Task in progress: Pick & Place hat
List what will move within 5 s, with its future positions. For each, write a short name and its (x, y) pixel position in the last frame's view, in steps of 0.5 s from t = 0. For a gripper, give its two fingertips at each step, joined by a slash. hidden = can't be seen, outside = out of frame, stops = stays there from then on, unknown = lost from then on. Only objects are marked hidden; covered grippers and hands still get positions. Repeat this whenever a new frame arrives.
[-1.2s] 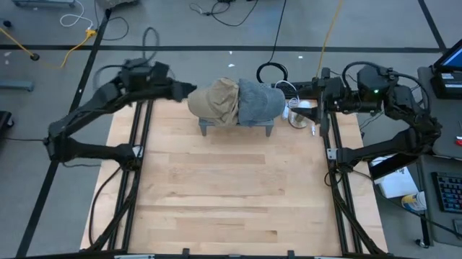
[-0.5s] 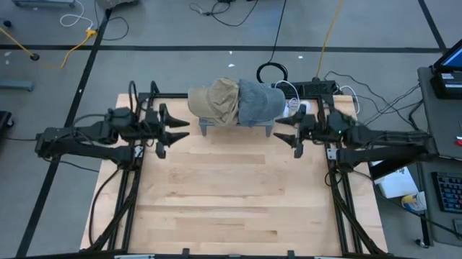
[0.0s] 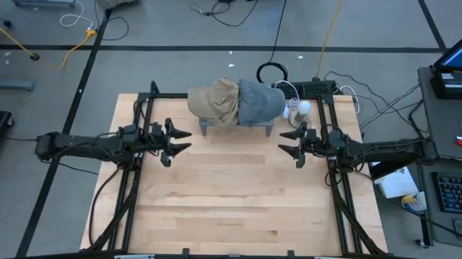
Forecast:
robot's left gripper: (191, 135)/(191, 144) (189, 138)/(188, 147) (186, 137)/(185, 146) (181, 141)/(179, 151) (179, 142)/(178, 152) (180, 136)/(180, 143) stops
robot's right gripper: (278, 144)/(279, 134) (281, 145)/(282, 135) (285, 146)/(287, 136) (288, 146)/(290, 137) (288, 147)/(290, 138) (289, 145)/(291, 136) stops

